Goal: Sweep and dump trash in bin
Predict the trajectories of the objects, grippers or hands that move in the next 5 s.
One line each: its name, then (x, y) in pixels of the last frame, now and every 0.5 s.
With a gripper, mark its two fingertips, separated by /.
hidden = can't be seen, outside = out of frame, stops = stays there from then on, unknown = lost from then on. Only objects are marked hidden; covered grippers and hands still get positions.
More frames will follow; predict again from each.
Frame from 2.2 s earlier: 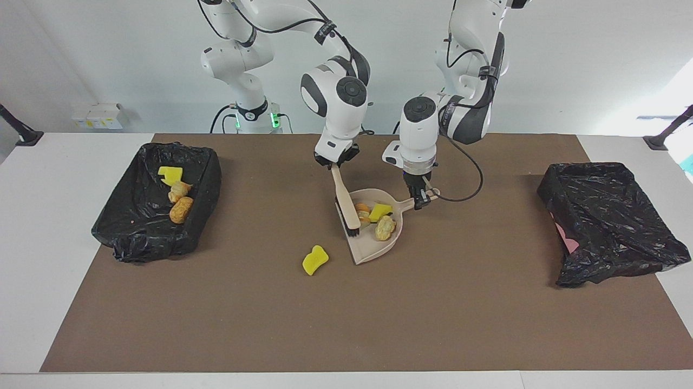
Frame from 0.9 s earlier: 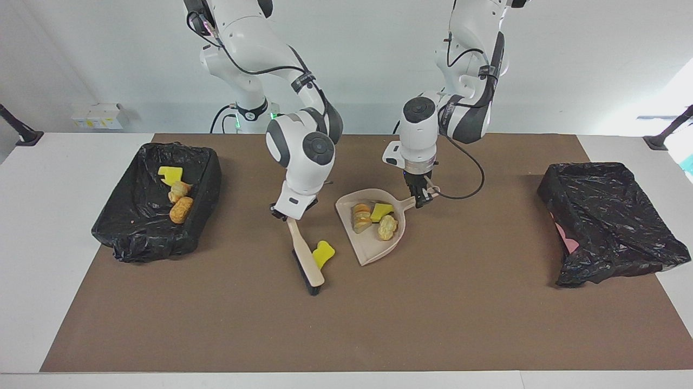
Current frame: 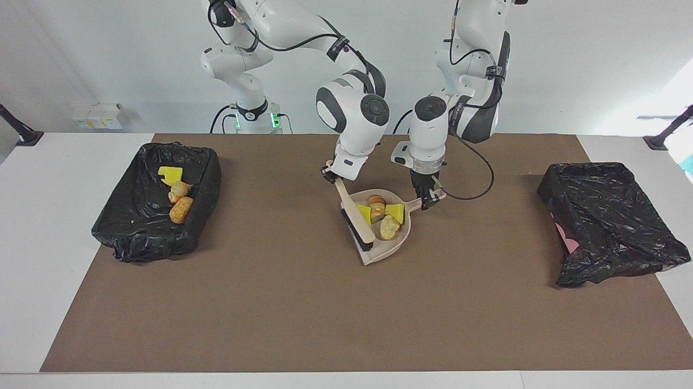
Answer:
beige hand brush with black bristles: (354, 214) (349, 204) (350, 190) (359, 169) (367, 156) stops
beige dustpan: (382, 223) (397, 232) (422, 236) (465, 230) (524, 214) (587, 197) (633, 191) (656, 192) (667, 187) (682, 182) (662, 197)
notched yellow sponge piece: (364, 215) (374, 224) (396, 228) (437, 220) (496, 204) (560, 189) (603, 188) (606, 197) (598, 203) stops
yellow sponge wedge: (394, 213) (409, 222) (435, 225) (480, 218) (539, 203) (602, 185) (648, 177) (659, 182) (638, 195) (628, 215) hidden
striped brown bread roll: (376, 207) (390, 216) (413, 218) (454, 210) (510, 194) (570, 178) (614, 174) (625, 178) (608, 187) (590, 196) (589, 196)
pale yellow lumpy pastry: (389, 227) (403, 236) (429, 241) (474, 236) (533, 221) (597, 203) (644, 195) (647, 198) (624, 220) (610, 246) (610, 246)
robot's left gripper: (420, 202)/(424, 209) (433, 211)/(438, 219) (463, 218)/(469, 226) (509, 207)/(515, 216) (565, 196)/(573, 205) (632, 175)/(642, 183) (688, 162)/outside outside outside outside outside
robot's right gripper: (332, 182)/(339, 179) (323, 175)/(331, 173) (334, 155)/(343, 154) (348, 137)/(356, 137) (366, 123)/(373, 123) (365, 127)/(372, 127) (362, 128)/(369, 128) (359, 130)/(371, 130) (358, 136)/(383, 136) (324, 131)/(353, 129) (270, 133)/(304, 130)

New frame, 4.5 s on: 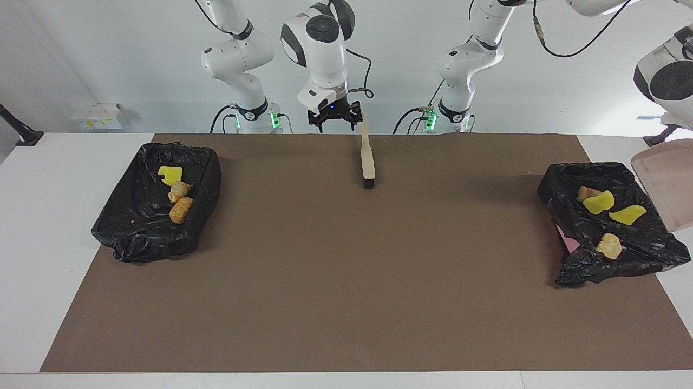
beige dustpan: (682, 182) (663, 196) (630, 213) (587, 220) (534, 219) (468, 219) (408, 231) (381, 246) (374, 252) stops
robot's left gripper: outside outside (664, 161)/(680, 165) (592, 167)/(606, 169) (516, 170)/(528, 170) (450, 173)/(461, 173) (395, 189)/(405, 189) (371, 205)/(381, 205) (361, 214)/(378, 214) (379, 219)/(409, 218) (439, 236)/(470, 234)
robot's right gripper: (325, 131)/(354, 129) (272, 133)/(305, 130) (228, 137)/(266, 138) (201, 147)/(240, 150) (194, 145)/(231, 149) (192, 144)/(229, 149) (191, 144)/(229, 149) (191, 144)/(229, 149) (191, 144)/(229, 149) (191, 144)/(229, 149) (186, 145)/(222, 150)

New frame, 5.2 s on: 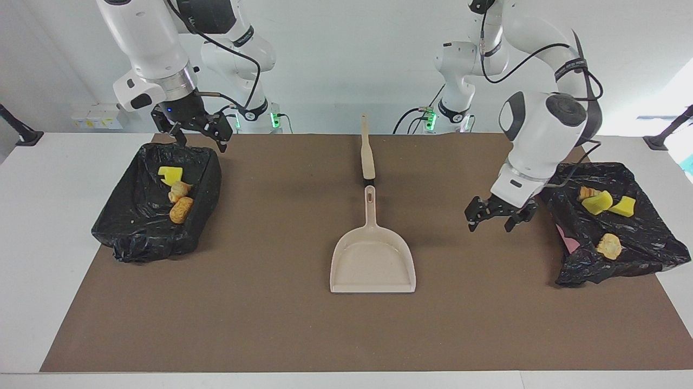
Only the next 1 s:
robot's left gripper: (469, 231)/(502, 231) (513, 205)/(549, 207) (527, 172)/(565, 173)

